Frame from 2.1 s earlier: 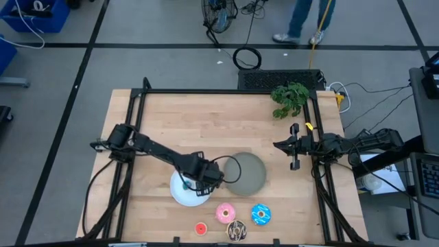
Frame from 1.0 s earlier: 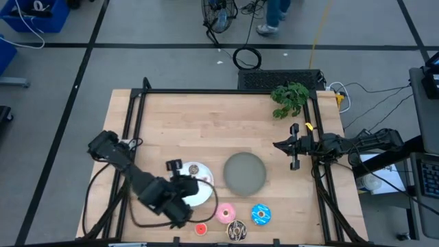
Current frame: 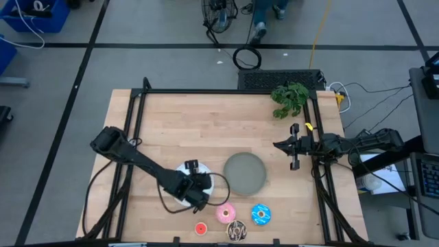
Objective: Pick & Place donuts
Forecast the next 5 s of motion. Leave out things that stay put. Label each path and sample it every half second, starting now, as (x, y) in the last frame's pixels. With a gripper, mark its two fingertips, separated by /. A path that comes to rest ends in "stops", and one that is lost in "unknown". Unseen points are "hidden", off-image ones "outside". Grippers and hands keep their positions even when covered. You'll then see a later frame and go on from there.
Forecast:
robot's left gripper: (205, 180)/(205, 180) (206, 180)/(206, 180) (204, 179)/(204, 179) (204, 179)/(204, 179) (205, 178)/(205, 178) (203, 177)/(203, 180) (188, 189)/(188, 189) (180, 169)/(180, 169) (184, 172)/(183, 173) (202, 200)/(202, 202) (210, 220)/(210, 223)

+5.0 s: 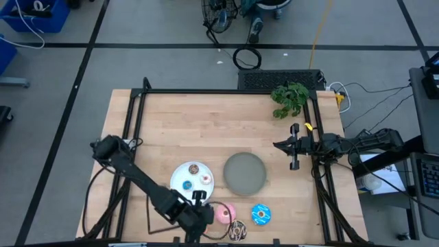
robot's left gripper: (210, 220)/(210, 223) (210, 219)/(208, 228) (206, 223)/(204, 233) (205, 223)/(202, 232) (203, 225)/(201, 232) (202, 227)/(202, 229) (199, 210)/(198, 212) (199, 189)/(198, 189) (197, 188)/(197, 189) (202, 191)/(202, 191) (200, 187)/(199, 191)

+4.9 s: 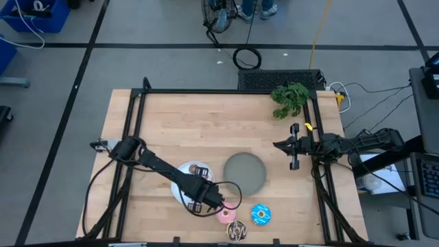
robot's left gripper: (200, 188)/(199, 190) (197, 182)/(195, 193) (200, 181)/(199, 189) (201, 179)/(201, 180) (179, 144)/(179, 144) (170, 136)/(170, 136) (173, 152)/(173, 152) (166, 142)/(166, 142) (170, 146)/(170, 146) (169, 139)/(170, 140) (168, 135)/(168, 136)
robot's right gripper: (274, 144)/(274, 144) (274, 144)/(274, 144) (274, 144)/(274, 144) (274, 144)/(274, 144) (273, 144)/(273, 144) (273, 144)/(273, 144) (273, 144)/(273, 144) (273, 144)/(273, 144) (274, 146)/(274, 146) (273, 150)/(273, 150) (264, 154)/(264, 154)

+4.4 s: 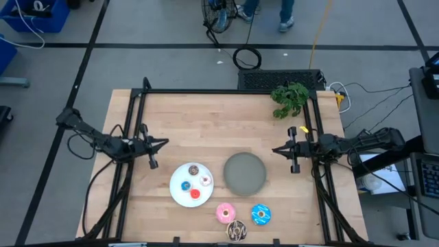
large blue donut: (261, 214) (261, 214) (261, 214) (261, 214) (261, 214) (261, 214) (261, 214) (261, 214) (260, 211) (255, 197) (251, 177)
robot's right gripper: (273, 150)/(273, 150) (267, 149)/(267, 149) (255, 176)/(255, 176) (257, 201)/(257, 201) (258, 207)/(260, 199) (258, 211)/(262, 197) (261, 214)/(264, 201) (259, 215)/(262, 203) (260, 209)/(261, 208) (253, 192)/(253, 192) (249, 175)/(250, 174)

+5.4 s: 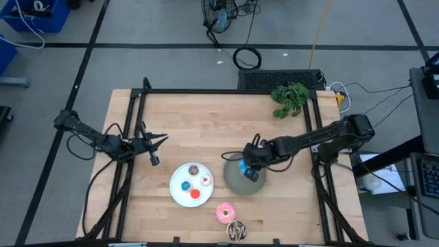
robot's right gripper: (248, 164)/(248, 163) (247, 165)/(248, 165) (244, 167)/(247, 162) (250, 167)/(253, 159) (252, 186)/(252, 182) (245, 196)/(245, 196) (248, 202)/(248, 202) (251, 200)/(251, 200) (238, 192)/(238, 192) (220, 205)/(220, 205) (220, 209)/(218, 200)

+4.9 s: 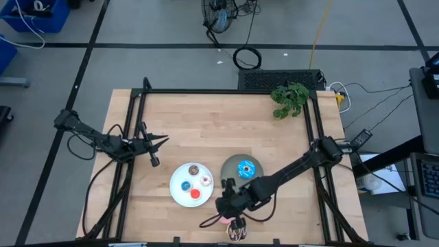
large pink donut: (225, 213) (225, 213) (225, 213) (225, 213) (225, 209) (230, 209) (247, 205) (260, 184) (262, 184) (250, 184) (240, 185)
robot's right gripper: (222, 210)/(220, 204) (220, 213)/(218, 201) (223, 215)/(220, 204) (224, 213)/(221, 205) (222, 208)/(222, 207) (226, 207)/(226, 206) (239, 202)/(239, 202) (260, 180)/(260, 180) (259, 182)/(259, 181) (249, 182)/(249, 182) (235, 180)/(235, 180)

